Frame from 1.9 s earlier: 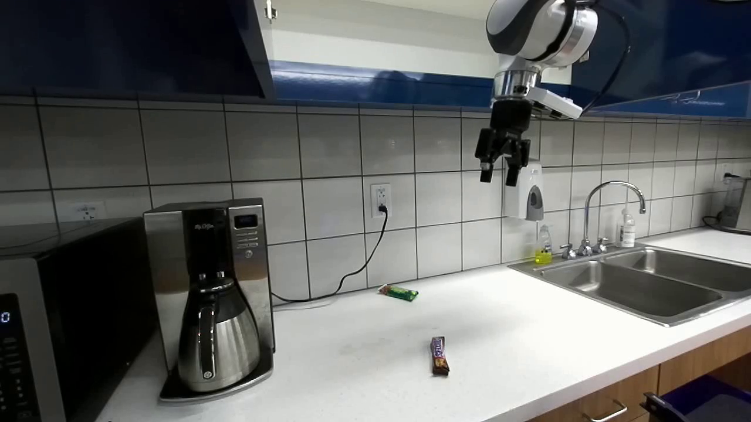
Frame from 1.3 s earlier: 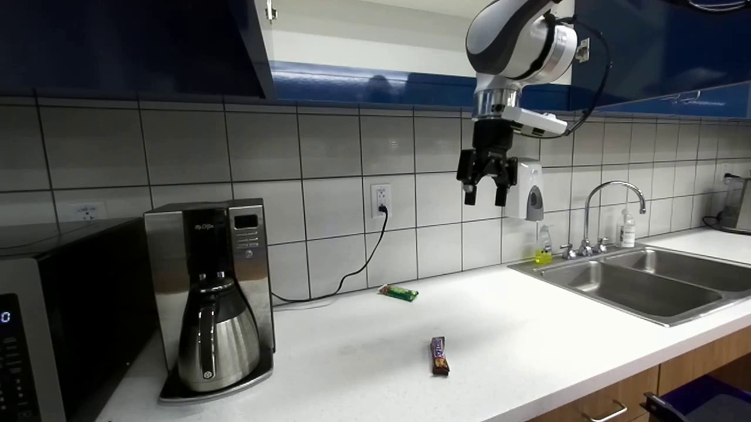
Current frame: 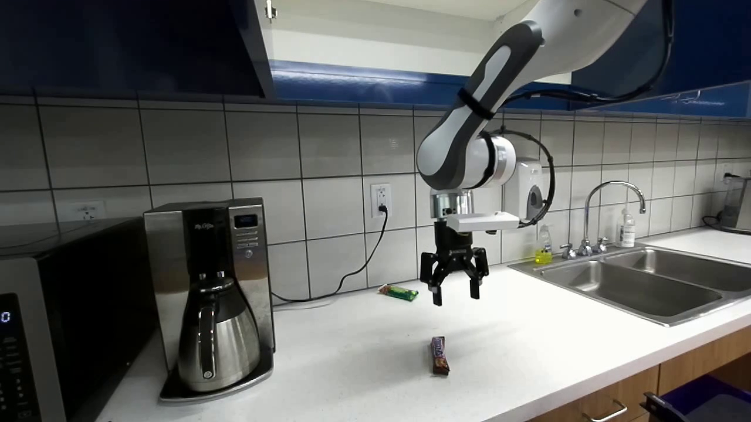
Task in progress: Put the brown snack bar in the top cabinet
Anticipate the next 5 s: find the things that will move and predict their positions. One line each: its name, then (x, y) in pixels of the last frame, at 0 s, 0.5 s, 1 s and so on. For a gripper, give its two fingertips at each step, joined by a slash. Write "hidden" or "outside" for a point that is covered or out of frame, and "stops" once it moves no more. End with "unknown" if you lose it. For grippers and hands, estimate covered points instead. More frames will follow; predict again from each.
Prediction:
brown snack bar: (439, 355) (439, 355) (439, 355) (439, 355) (439, 355) (439, 355) (439, 355) (439, 355) (438, 354) (440, 346) (442, 336)
gripper: (473, 298)/(441, 305) (464, 317)/(430, 325) (459, 328)/(424, 336) (458, 333)/(423, 341) (457, 338)/(421, 345) (458, 342)/(421, 349) (457, 346)/(420, 352) (456, 349)/(421, 354) (445, 356)/(431, 358) (439, 354)/(431, 355) (433, 334)/(425, 335)

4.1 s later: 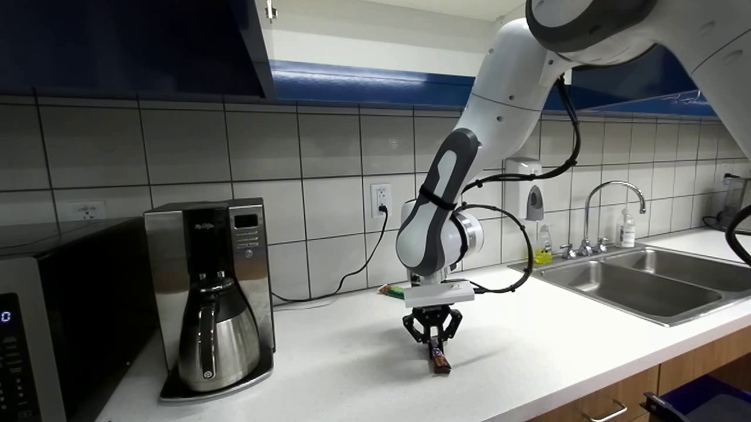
brown snack bar: (438, 354) (440, 344) (443, 333) (449, 319) (469, 282) (483, 226) (495, 152) (493, 77) (474, 66) (455, 54) (441, 50)
gripper: (441, 355)/(432, 357) (437, 351)/(429, 352) (433, 329)/(425, 330) (448, 321)/(442, 324) (467, 285)/(461, 288) (481, 230)/(475, 232) (492, 154)/(486, 155) (491, 72)/(484, 70) (467, 43)/(461, 42) (451, 44)/(445, 43) (439, 55)/(433, 54)

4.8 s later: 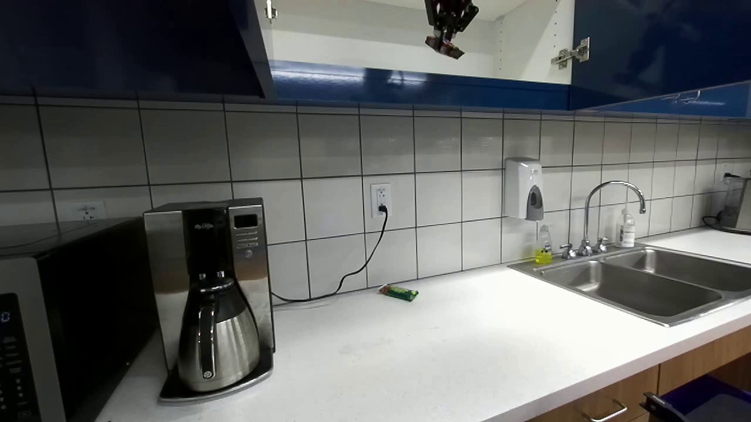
brown snack bar: (444, 47) (436, 55) (429, 63) (424, 69) stops
gripper: (444, 51)/(438, 50) (433, 62)/(427, 61) (427, 69)/(421, 68) (425, 74)/(417, 73) (435, 71)/(411, 69) (440, 60)/(411, 57) (447, 40)/(417, 36) (457, 35)/(426, 29) (478, 34)/(446, 24) (509, 84)/(475, 74) (524, 146)/(490, 140)

